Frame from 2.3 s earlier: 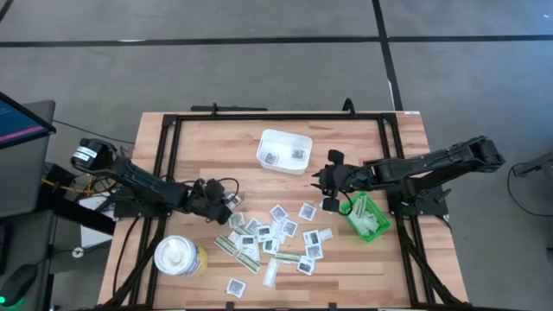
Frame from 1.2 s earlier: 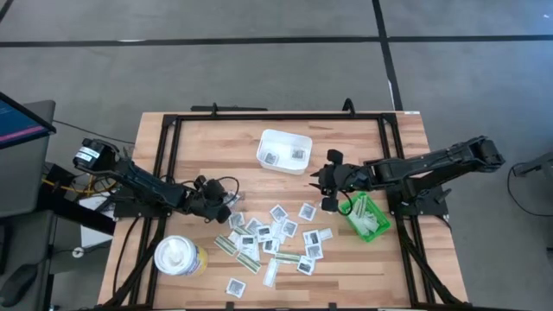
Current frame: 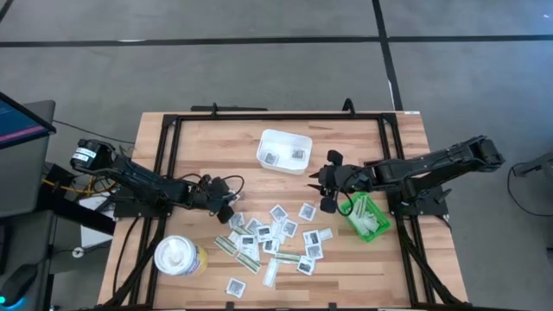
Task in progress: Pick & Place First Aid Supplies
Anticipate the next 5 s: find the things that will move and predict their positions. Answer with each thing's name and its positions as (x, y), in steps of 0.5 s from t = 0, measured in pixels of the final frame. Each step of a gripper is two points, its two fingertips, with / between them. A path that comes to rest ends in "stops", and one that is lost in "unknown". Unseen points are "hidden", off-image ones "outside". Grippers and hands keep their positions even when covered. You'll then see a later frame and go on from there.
square white wipe packet: (232, 197) (230, 195) (228, 194) (231, 194) (232, 193) (232, 195) (232, 196) (232, 195) (238, 191) (253, 180) (265, 171)
robot's left gripper: (230, 194)/(233, 199) (228, 195)/(230, 199) (225, 192)/(228, 196) (233, 193)/(233, 193) (232, 184)/(234, 187) (229, 189)/(233, 195) (232, 189)/(235, 194) (227, 190)/(230, 194) (239, 189)/(239, 189) (253, 183)/(253, 183) (275, 155)/(275, 155)
robot's right gripper: (308, 184)/(309, 177) (308, 180)/(309, 173) (308, 180)/(309, 173) (306, 180)/(307, 173) (307, 182)/(308, 175) (307, 180)/(308, 173) (307, 175)/(309, 169) (307, 175)/(308, 169) (304, 176)/(306, 169) (292, 186)/(294, 180) (293, 184)/(295, 178)

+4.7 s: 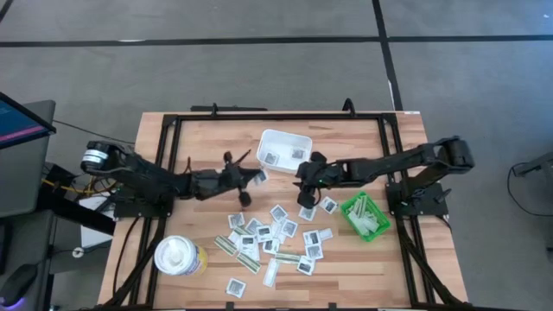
square white wipe packet: (259, 176) (268, 168) (277, 159) stops
robot's left gripper: (261, 170)/(261, 170) (275, 152)/(276, 152) (277, 148)/(279, 152) (277, 188)/(277, 193) (272, 208)/(272, 213) (271, 214)/(271, 219) (272, 216)/(272, 221) (273, 214)/(272, 219) (273, 213)/(272, 218) (273, 213)/(272, 218) (273, 213)/(273, 213)
robot's right gripper: (293, 183)/(295, 177) (293, 185)/(295, 179) (296, 187)/(298, 181) (295, 196)/(296, 190) (285, 209)/(285, 203) stops

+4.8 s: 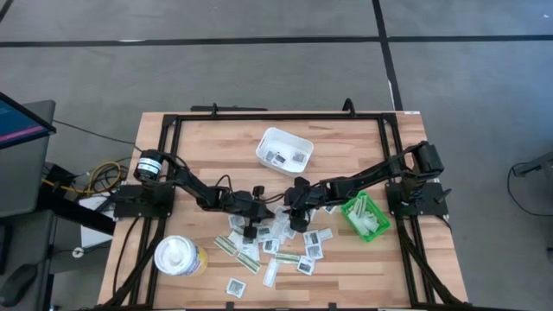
square white wipe packet: (282, 214) (280, 219) (277, 199) (275, 167) (280, 161) stops
square white wipe packet: (236, 220) (236, 220) (236, 220) (236, 220) (236, 220) (236, 220) (236, 220) (237, 220) (239, 220) (256, 213) (268, 165)
robot's left gripper: (273, 215)/(273, 216) (273, 215)/(273, 215) (264, 210)/(264, 210) (269, 160)/(269, 161) (272, 153)/(273, 156) (278, 199)/(278, 202) (252, 205)/(253, 210) (239, 207)/(240, 213) (241, 211)/(241, 216) (266, 206)/(266, 206) (272, 158)/(272, 158)

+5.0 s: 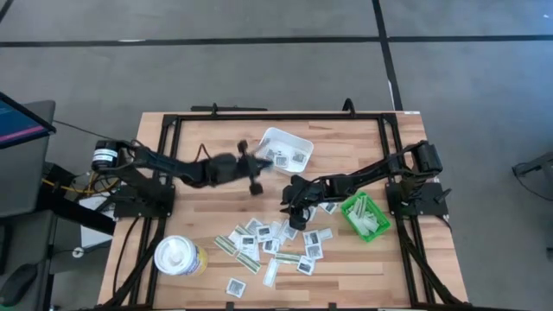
robot's left gripper: (273, 161)/(273, 162) (274, 149)/(274, 150) (272, 145)/(273, 146) (271, 143)/(275, 149) (281, 171)/(282, 178) (280, 204)/(279, 210) stops
robot's right gripper: (280, 212)/(281, 206) (280, 210)/(280, 204) (279, 210)/(279, 204) (279, 210)/(279, 204) (280, 210)/(280, 204) (293, 216)/(293, 210) (322, 216)/(322, 210) (322, 198)/(324, 193) (327, 202)/(329, 197) (328, 202)/(328, 202) (307, 196)/(307, 196)

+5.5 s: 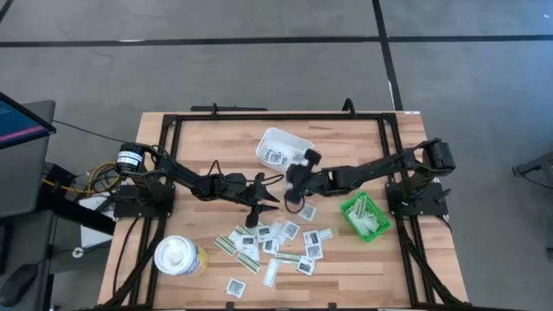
robot's right gripper: (287, 171)/(287, 171) (292, 156)/(292, 156) (296, 157)/(296, 157) (292, 163)/(294, 158) (296, 174)/(298, 168) (325, 177)/(328, 172) (292, 215)/(292, 209) (291, 230)/(290, 221) stops

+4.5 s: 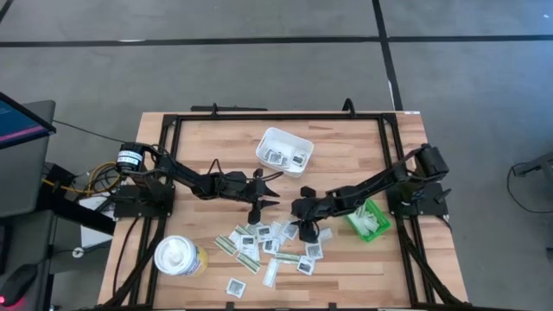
square white wipe packet: (290, 230) (290, 230) (290, 230) (290, 228) (290, 220) (290, 207) (293, 176) (294, 157) (292, 162) stops
robot's left gripper: (280, 197)/(280, 203) (280, 197)/(280, 203) (280, 197)/(280, 203) (280, 197)/(280, 203) (280, 197)/(279, 203) (280, 197)/(279, 203) (280, 197)/(279, 203) (280, 197)/(279, 203) (280, 197)/(279, 203) (279, 201)/(279, 206) (273, 221)/(273, 226)
robot's right gripper: (292, 226)/(292, 217) (290, 226)/(291, 218) (289, 228)/(288, 221) (290, 224)/(290, 223) (289, 222)/(289, 222) (288, 210)/(288, 210) (295, 154)/(295, 154) (295, 153)/(295, 153) (283, 157)/(285, 152) (290, 214)/(290, 207) (287, 241)/(286, 234)

